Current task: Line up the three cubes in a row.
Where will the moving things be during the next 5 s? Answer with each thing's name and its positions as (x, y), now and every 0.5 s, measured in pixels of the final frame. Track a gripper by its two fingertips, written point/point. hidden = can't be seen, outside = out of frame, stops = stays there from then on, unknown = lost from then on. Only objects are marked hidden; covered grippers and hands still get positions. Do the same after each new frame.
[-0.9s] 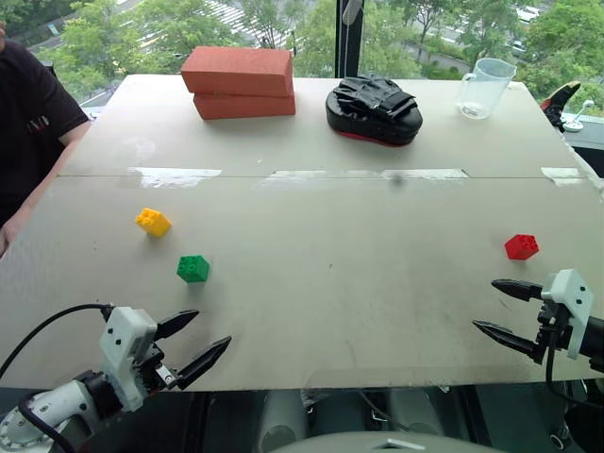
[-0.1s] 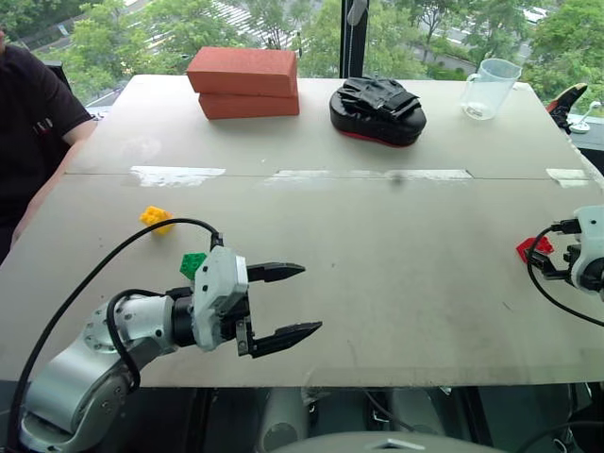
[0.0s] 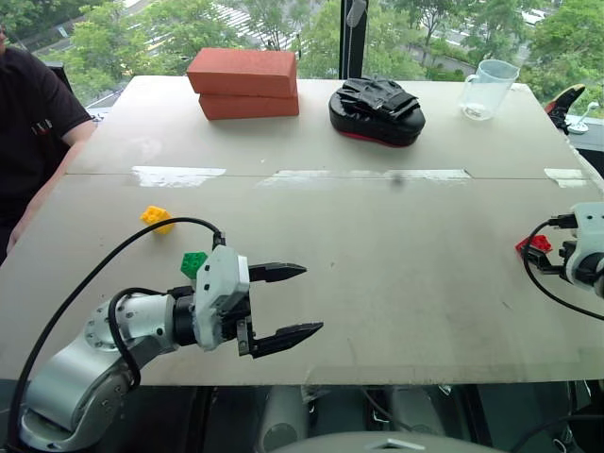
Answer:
red cube block: (533, 248) (451, 223) (390, 226) (385, 235) (389, 242) stops
green cube block: (194, 267) (194, 267) (194, 267) (194, 267) (194, 267) (194, 267) (194, 267) (194, 264) (271, 241) (316, 237) (328, 238)
left gripper: (308, 270)/(324, 324) (295, 283)/(314, 337) (278, 293)/(301, 347) (282, 291)/(308, 344) (278, 289)/(305, 341) (266, 280)/(297, 327) (154, 259)/(206, 254) (175, 259)/(209, 254) (272, 232)/(287, 248) (323, 227)/(328, 248) (335, 228)/(338, 248)
right gripper: (545, 243)/(522, 248) (451, 214)/(437, 231) (386, 215)/(378, 239) (381, 223)/(376, 247) (375, 217)/(374, 251) (375, 216)/(377, 254) (361, 224)/(369, 282) (372, 226)/(377, 286) (414, 233)/(403, 285) (441, 245)/(422, 293) (449, 248)/(427, 295)

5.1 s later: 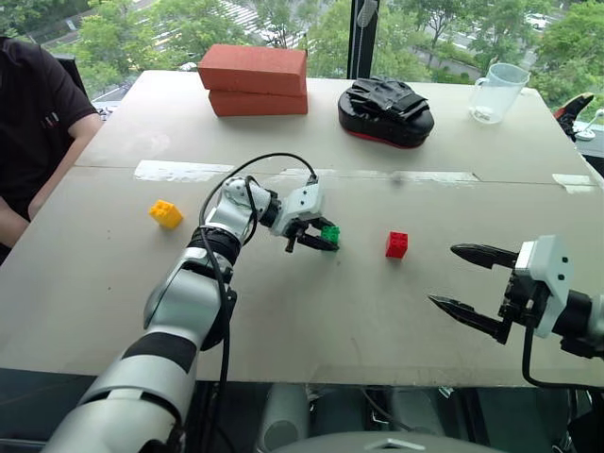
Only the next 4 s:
yellow cube block: (157, 220) (157, 220) (157, 220) (163, 217) (198, 217) (272, 224) (262, 234) (263, 239) (260, 243)
left gripper: (337, 228)/(340, 248) (316, 202)/(319, 237) (151, 199)/(193, 204) (148, 207)/(181, 216) (199, 211)/(214, 223) (276, 216)/(283, 237) (267, 224)/(272, 247) (262, 219)/(268, 247) (249, 210)/(258, 244)
right gripper: (450, 248)/(428, 295) (448, 246)/(426, 295) (401, 233)/(388, 287) (401, 246)/(389, 300) (413, 245)/(397, 298) (427, 246)/(406, 298) (433, 252)/(410, 303) (445, 256)/(424, 307) (463, 264)/(443, 314)

